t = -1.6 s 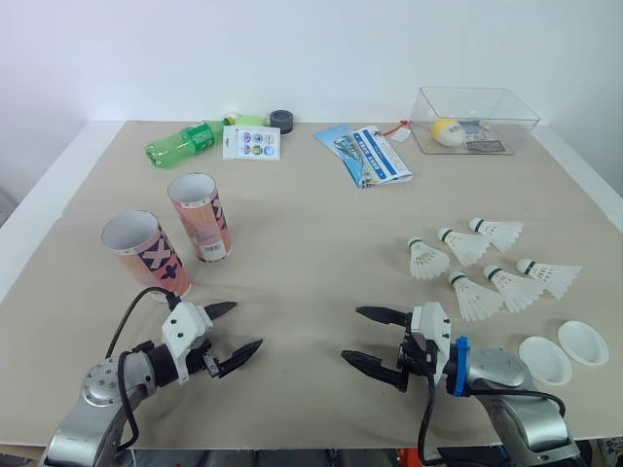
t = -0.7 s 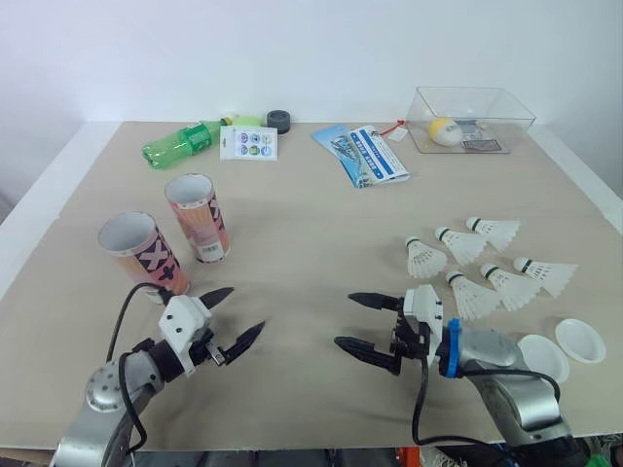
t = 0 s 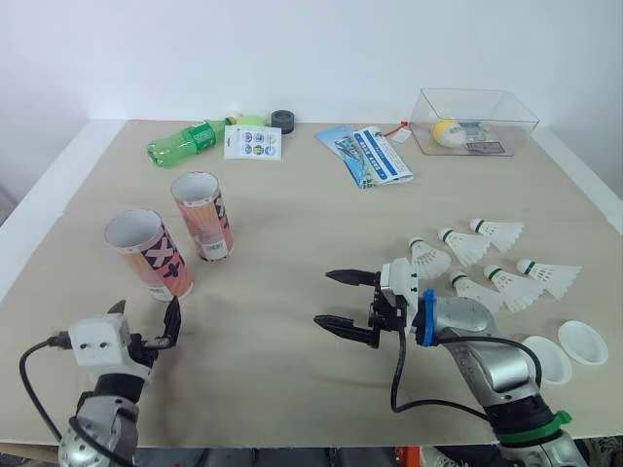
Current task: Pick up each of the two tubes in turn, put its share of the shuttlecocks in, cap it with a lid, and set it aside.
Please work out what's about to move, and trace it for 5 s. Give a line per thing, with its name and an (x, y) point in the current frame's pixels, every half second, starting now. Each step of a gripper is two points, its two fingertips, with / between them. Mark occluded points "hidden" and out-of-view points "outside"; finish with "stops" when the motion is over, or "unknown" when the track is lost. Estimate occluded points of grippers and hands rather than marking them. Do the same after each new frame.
pink patterned tube: (152, 256) (149, 254) (146, 251) (173, 262) (226, 283) (275, 277) (308, 265) (328, 263) (338, 265) stops
white shuttlecock: (474, 295) (474, 295) (474, 295) (474, 295) (474, 295) (474, 295) (481, 299) (486, 302) stops
white shuttlecock: (426, 259) (426, 259) (426, 259) (426, 259) (426, 259) (426, 259) (434, 261) (440, 263) (440, 263) (437, 262) (412, 258)
white shuttlecock: (514, 288) (514, 288) (514, 288) (514, 288) (514, 288) (514, 288) (522, 292) (528, 294) stops
white round lid: (545, 360) (545, 360) (545, 360) (545, 360) (545, 360) (545, 360) hidden hidden (559, 369) stops
left gripper: (126, 300)/(176, 296) (133, 289)/(180, 286) (141, 278)/(184, 277) (168, 279)/(205, 289) (212, 291)/(241, 321) (251, 286)/(265, 315) (281, 274)/(290, 300) (300, 271)/(310, 296) (310, 274)/(319, 299) stops
right gripper: (325, 274)/(313, 319) (329, 276)/(317, 320) (332, 278)/(320, 321) (337, 277)/(324, 320) (344, 274)/(329, 319) (364, 271)/(345, 312) (423, 287)/(395, 319) (490, 310)/(454, 330) (491, 306)/(452, 315) (492, 307)/(452, 304) (482, 306)/(470, 305)

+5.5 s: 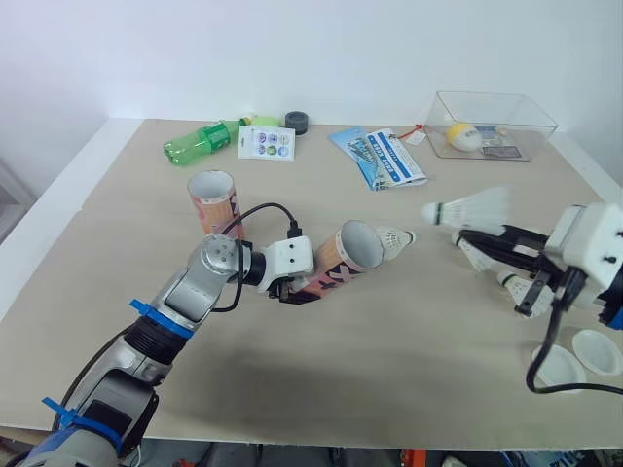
pink patterned tube: (339, 262) (340, 261) (342, 261) (328, 264) stops
white shuttlecock: (471, 210) (406, 223) hidden hidden hidden hidden hidden hidden hidden hidden hidden
white shuttlecock: (391, 242) (390, 238) (390, 235) (381, 233) (377, 233) (384, 236) (396, 239) (409, 243) (414, 244) stops
white round lid: (559, 369) (559, 369) (559, 369) hidden (549, 361) (549, 361) hidden hidden hidden (549, 361) hidden
right gripper: (465, 227)/(458, 233) (401, 228)/(400, 252) (370, 211)/(384, 272) (398, 201)/(366, 232) (382, 219)/(358, 229) (415, 221)/(381, 237) (441, 223)/(401, 242) (462, 225)/(419, 246) (467, 226)/(423, 246) (451, 231)/(408, 250) (416, 241)/(373, 257)

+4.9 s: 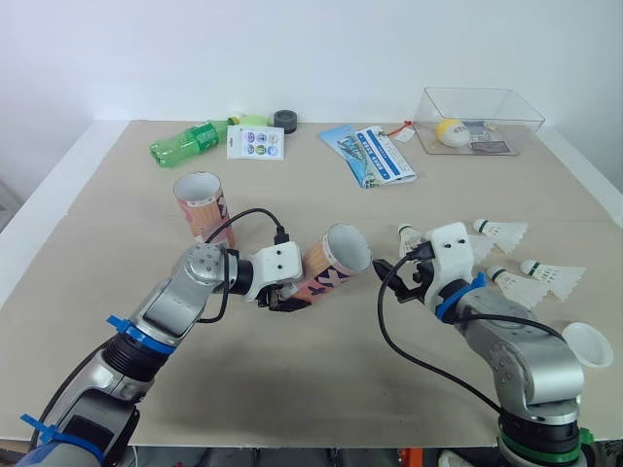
pink patterned tube: (327, 265) (326, 265) (325, 258) (324, 250) (326, 246) (331, 249) (339, 255) (343, 256) stops
white shuttlecock: (415, 244) (414, 244) (410, 220) (407, 196) (373, 199) (344, 226) hidden hidden hidden hidden hidden
white shuttlecock: (518, 288) (518, 288) (516, 287) (514, 286) (518, 288) (518, 288) (518, 288) (518, 288) (518, 288) (519, 284) (535, 227)
left gripper: (302, 276)/(311, 303) (301, 277)/(311, 304) (300, 271)/(311, 297) (299, 265)/(312, 291) (302, 261)/(315, 288) (306, 262)/(318, 289) (311, 265)/(319, 291) (313, 265)/(321, 291) stops
right gripper: (418, 243)/(373, 261) (410, 232)/(372, 243) (414, 217)/(388, 227) (418, 203)/(403, 212) (388, 206)/(383, 217) (409, 230)/(401, 249) (511, 256)/(474, 278) (545, 291)/(500, 306) (533, 292)/(488, 300) (511, 284)/(494, 286) (518, 233)/(510, 236)

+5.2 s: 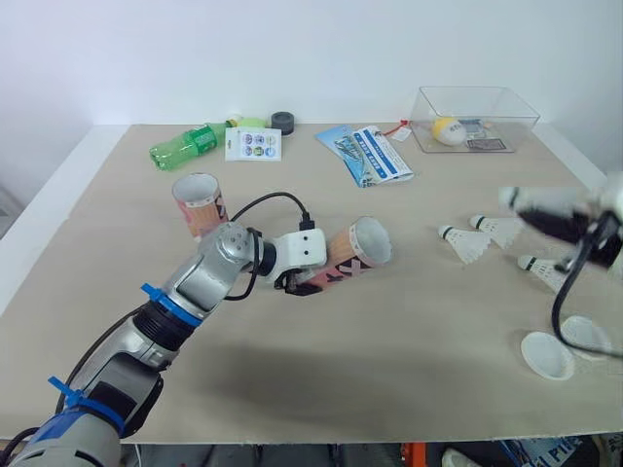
pink patterned tube: (347, 255) (353, 250) (356, 247) (356, 248) (356, 249) (355, 248) (358, 248) (365, 250) (371, 256) stops
white shuttlecock: (543, 199) (432, 197) (376, 229) (369, 237) hidden hidden hidden (377, 240) (382, 244) stops
white round lid: (547, 356) (551, 361) (551, 361) (550, 360) (549, 358) (549, 358) (553, 362) (555, 365) (547, 353) (550, 356) (538, 346)
left gripper: (315, 263)/(323, 289) (321, 261)/(329, 287) (325, 258)/(334, 284) (324, 260)/(333, 286) (325, 260)/(334, 286) (324, 258)/(333, 284) (327, 259)/(336, 285) (334, 263)/(343, 289) (340, 268)/(350, 294) stops
right gripper: (524, 207)/(517, 213) (427, 199)/(425, 215) (395, 201)/(396, 236) (425, 165)/(414, 216) (380, 213)/(379, 231) (353, 239)/(355, 245) (392, 219)/(391, 227) (468, 216)/(460, 231) (542, 323)/(519, 357) (548, 347)/(530, 378) (526, 351)/(520, 360)

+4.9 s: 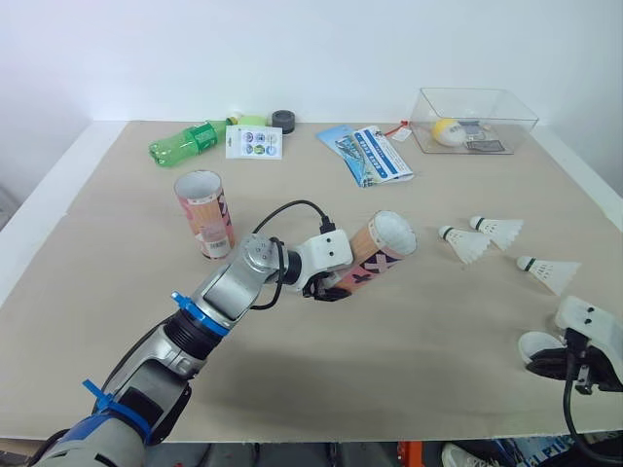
pink patterned tube: (374, 255) (370, 255) (367, 251) (365, 247) (356, 248) (353, 258) stops
white shuttlecock: (385, 243) (381, 243) (377, 240) (374, 237) (360, 235) (355, 246) (356, 249) hidden hidden hidden hidden
white round lid: (544, 353) (513, 318) (456, 267) (399, 216) (377, 197) (368, 201) (362, 217) (359, 224) stops
right gripper: (531, 357)/(525, 367) (506, 327)/(500, 333) (454, 279)/(451, 286) (403, 230)/(401, 239) (383, 212)/(382, 221) (377, 216)/(377, 225) (372, 232)/(375, 240) (370, 239)/(373, 247) stops

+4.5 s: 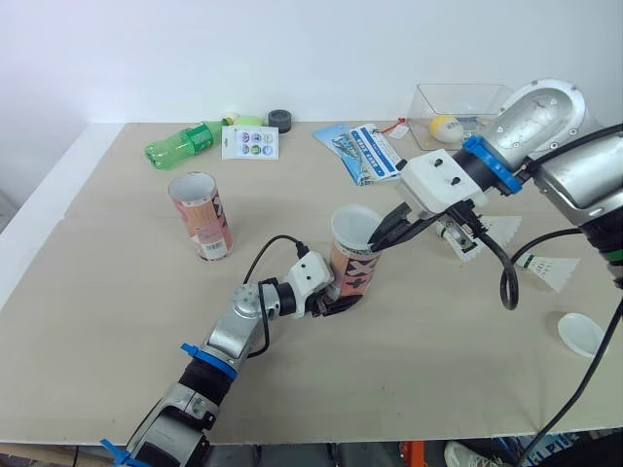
right gripper: (368, 242)/(371, 250) (370, 243)/(373, 251) (373, 243)/(376, 251) (371, 244)/(375, 253) (365, 238)/(381, 260) (353, 223)/(361, 237) (342, 217)/(343, 223) (340, 226)/(341, 232) stops

